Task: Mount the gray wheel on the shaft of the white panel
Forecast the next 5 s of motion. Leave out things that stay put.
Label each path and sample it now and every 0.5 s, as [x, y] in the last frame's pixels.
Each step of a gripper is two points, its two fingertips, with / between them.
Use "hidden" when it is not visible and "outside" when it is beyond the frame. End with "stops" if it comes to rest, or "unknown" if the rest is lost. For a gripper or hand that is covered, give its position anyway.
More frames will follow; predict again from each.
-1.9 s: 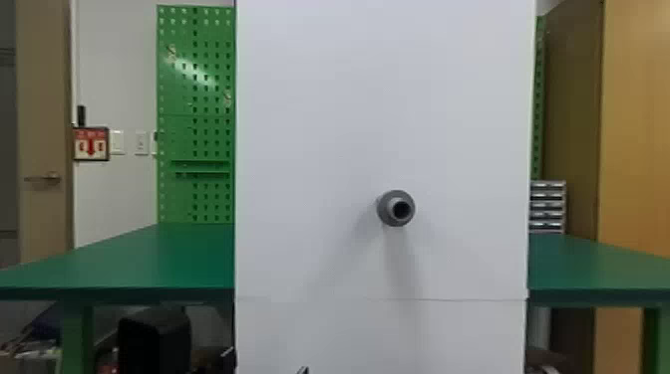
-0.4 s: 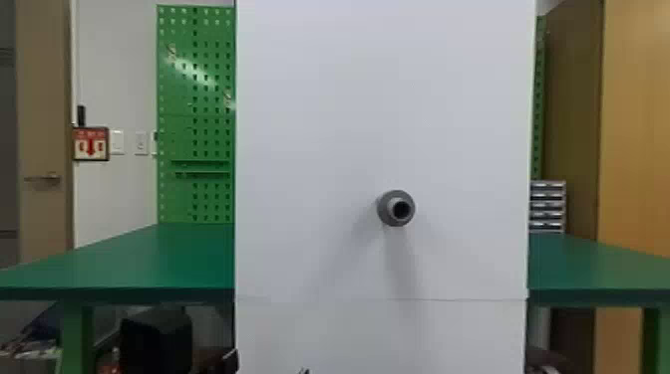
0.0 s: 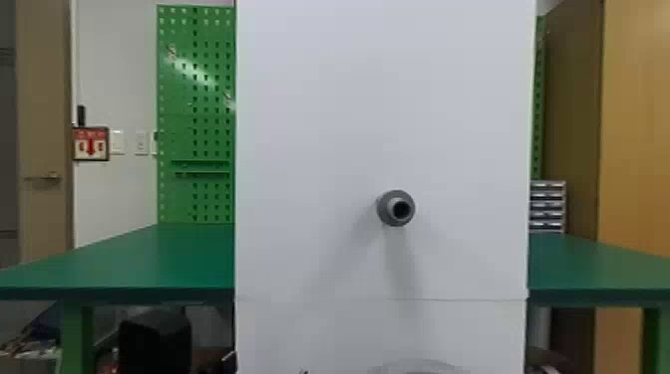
gray five-spoke wheel: [417, 372] [412, 372] [409, 340] [408, 290] [407, 256] [405, 234] [407, 217] [412, 208] [413, 207] stops
robot's left gripper: [252, 335]/[309, 349] [251, 335]/[309, 349] [252, 336]/[309, 350] [254, 337]/[312, 352] [261, 336]/[319, 352] [265, 335]/[323, 352] [266, 332]/[323, 349] [266, 331]/[323, 347] [268, 330]/[325, 347] stops
robot's right gripper: outside [479, 359]/[486, 358] [476, 304]/[483, 303] [479, 265]/[486, 265] [484, 231]/[491, 231] [478, 218]/[486, 218] [481, 205]/[488, 206] [484, 199]/[492, 200] [482, 201]/[490, 201] [488, 202]/[495, 202] [482, 202]/[489, 202]

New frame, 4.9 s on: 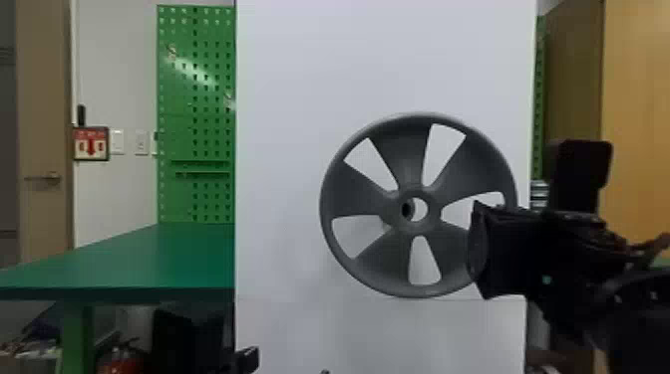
gray five-spoke wheel: [418, 205] [416, 203] [414, 204] [412, 206] [408, 207] [405, 208] stops
robot's right gripper: [485, 201]/[493, 202] [481, 202]/[487, 203] [476, 207]/[482, 208] [472, 208]/[478, 209] [468, 210]/[473, 212] [461, 213]/[467, 214] [461, 213]/[467, 214] [461, 214]/[467, 215] [464, 214]/[469, 215] [464, 221]/[470, 223] [459, 222]/[464, 225]

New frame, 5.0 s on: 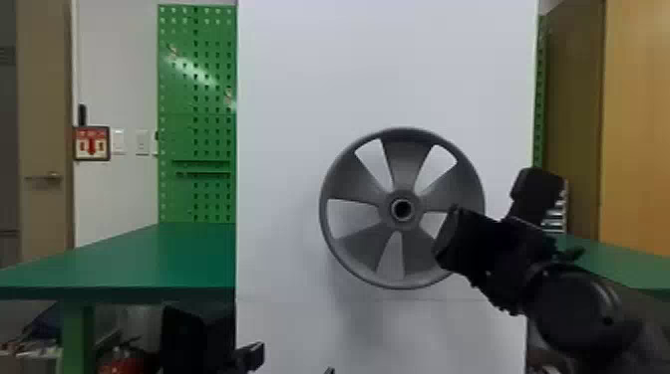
robot's left gripper: [276, 328]/[332, 347] [276, 328]/[333, 347] [276, 328]/[332, 347] [276, 327]/[332, 346] [276, 327]/[332, 346] [276, 328]/[332, 347] [273, 326]/[329, 344] [268, 323]/[325, 339] [263, 325]/[320, 340] [257, 326]/[313, 340] [255, 327]/[311, 340]
robot's right gripper: [459, 222]/[464, 225] [454, 224]/[459, 227] [456, 226]/[461, 229] [442, 219]/[474, 236] [434, 216]/[483, 242] [435, 216]/[488, 238] [420, 258]/[479, 274] [423, 337]/[485, 349] outside outside outside

